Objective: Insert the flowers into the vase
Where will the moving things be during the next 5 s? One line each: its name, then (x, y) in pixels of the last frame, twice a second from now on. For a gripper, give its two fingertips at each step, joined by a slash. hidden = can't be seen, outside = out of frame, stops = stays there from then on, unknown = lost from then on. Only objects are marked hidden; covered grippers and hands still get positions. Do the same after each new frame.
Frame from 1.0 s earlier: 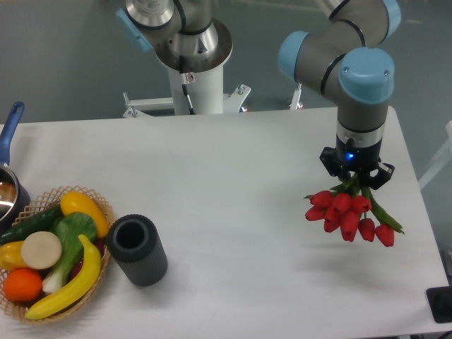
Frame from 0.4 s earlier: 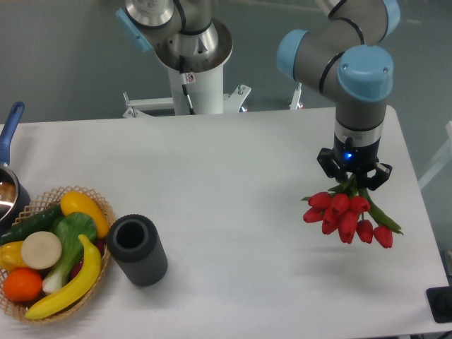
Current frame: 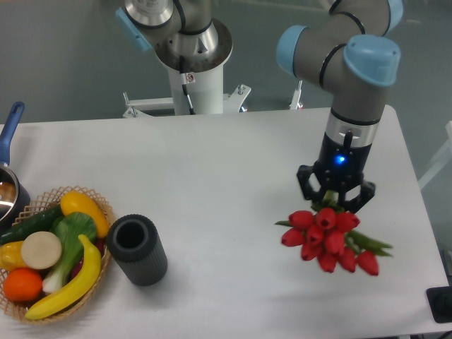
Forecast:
red tulip bouquet: (331, 237) (288, 240) (220, 206) (132, 196) (93, 192) (79, 194) (96, 210) (113, 225) (122, 232) (127, 233) (129, 233)
gripper: (331, 217)/(327, 216) (280, 238)/(274, 235) (209, 220)/(202, 213) (123, 221)/(116, 210) (97, 213)/(90, 200) (83, 214)/(77, 202) (105, 227)/(99, 215) (118, 244)/(107, 219) (140, 246)/(119, 206) (163, 238)/(139, 200) (225, 216)/(190, 185)

